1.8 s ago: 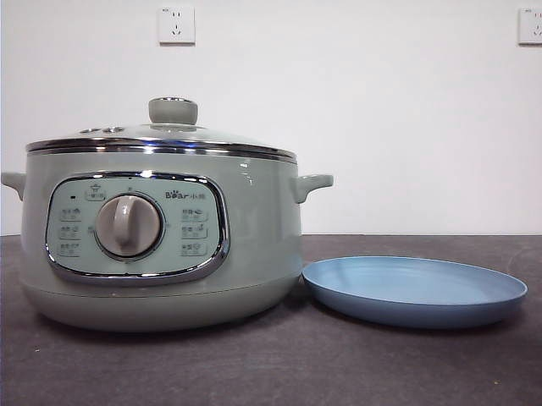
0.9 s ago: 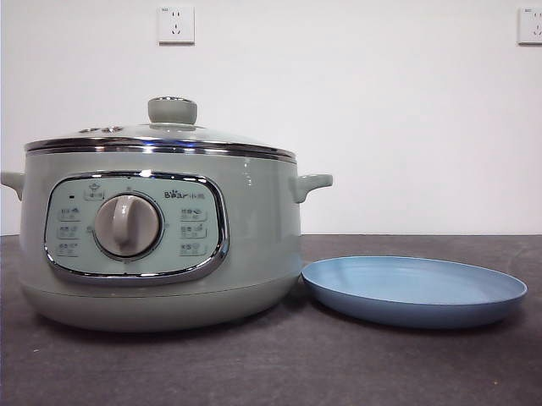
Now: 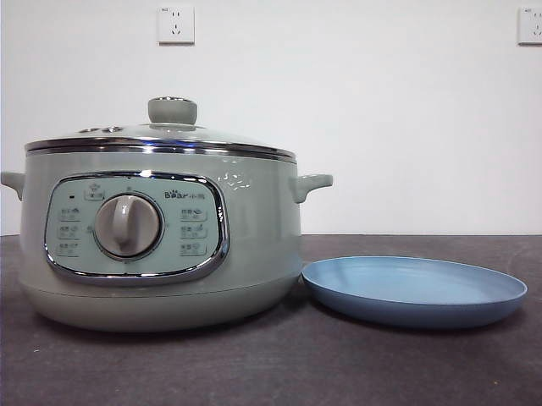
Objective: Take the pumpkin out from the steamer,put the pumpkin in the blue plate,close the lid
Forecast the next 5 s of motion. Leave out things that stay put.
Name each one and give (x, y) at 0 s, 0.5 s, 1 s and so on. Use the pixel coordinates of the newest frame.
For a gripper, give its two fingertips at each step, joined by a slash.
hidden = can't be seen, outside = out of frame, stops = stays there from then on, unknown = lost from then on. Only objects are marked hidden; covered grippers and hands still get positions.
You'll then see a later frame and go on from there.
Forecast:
glass steamer lid with knob: (162, 134) (162, 134) (162, 134) (162, 134) (162, 134) (162, 134) (162, 134) (162, 134) (158, 126) (106, 64) (36, 12)
left gripper: outside outside (39, 28)/(53, 0) (50, 20)/(70, 1) (90, 34)/(125, 3) (150, 66)/(200, 38) (155, 119)/(212, 109) (159, 116)/(198, 115) (153, 103)/(192, 102) (100, 36)/(136, 34) outside
right gripper: outside outside (498, 0)/(519, 14) (499, 1)/(524, 28) (519, 0)/(535, 40) (525, 0)/(537, 42) (525, 0)/(537, 42) (525, 0)/(536, 42) (515, 0)/(528, 38) (448, 0)/(477, 28) (305, 0)/(359, 35)

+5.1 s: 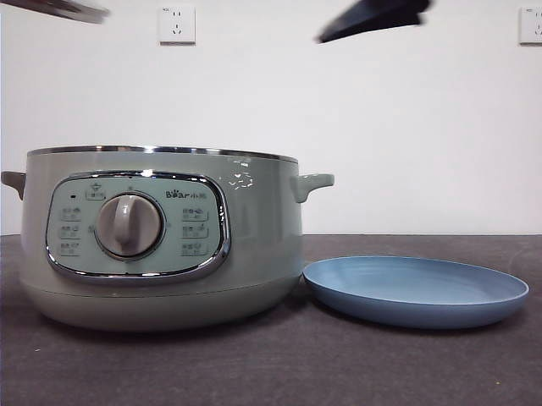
glass steamer lid with knob: (17, 2) (4, 5) (4, 6) (4, 5) (57, 1) hidden hidden hidden (72, 0) (112, 43) (148, 105)
orange pumpkin with green stem: hidden hidden hidden (200, 132) (401, 63) (461, 155) (418, 251) (415, 267) stops
left gripper: outside outside outside outside outside outside outside outside outside (120, 31)/(163, 30) (144, 79)/(184, 78)
right gripper: (258, 0)/(319, 40) (151, 79)/(235, 112) (140, 197)/(226, 207) (157, 149)/(234, 145) (362, 67)/(439, 53) (417, 159)/(503, 150) (376, 252)/(455, 245) (368, 265)/(453, 263) (372, 156)/(454, 170) (423, 31)/(491, 38) (448, 0)/(511, 0)

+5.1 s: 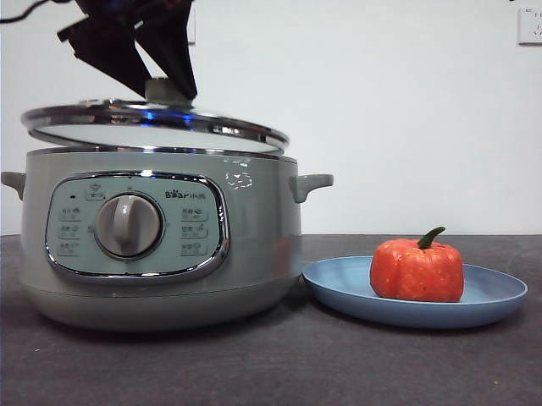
glass steamer lid with knob: (156, 122) (162, 133) stops
left gripper: (154, 98)/(193, 97) (159, 114)/(199, 113) (160, 118)/(200, 117) (148, 111)/(194, 103) (102, 48)/(148, 41) (65, 1)/(110, 0) outside outside outside outside outside
right gripper: (449, 0)/(511, 0) (454, 0)/(517, 1) (456, 0)/(518, 1) (456, 0)/(518, 1) outside outside outside (504, 0)/(529, 12) stops

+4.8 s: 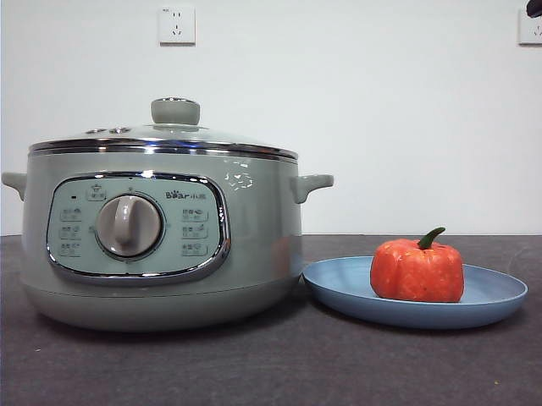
right gripper: (504, 0)/(529, 13) (505, 0)/(530, 15) (507, 0)/(531, 16) (516, 0)/(536, 19) outside outside outside outside outside outside outside

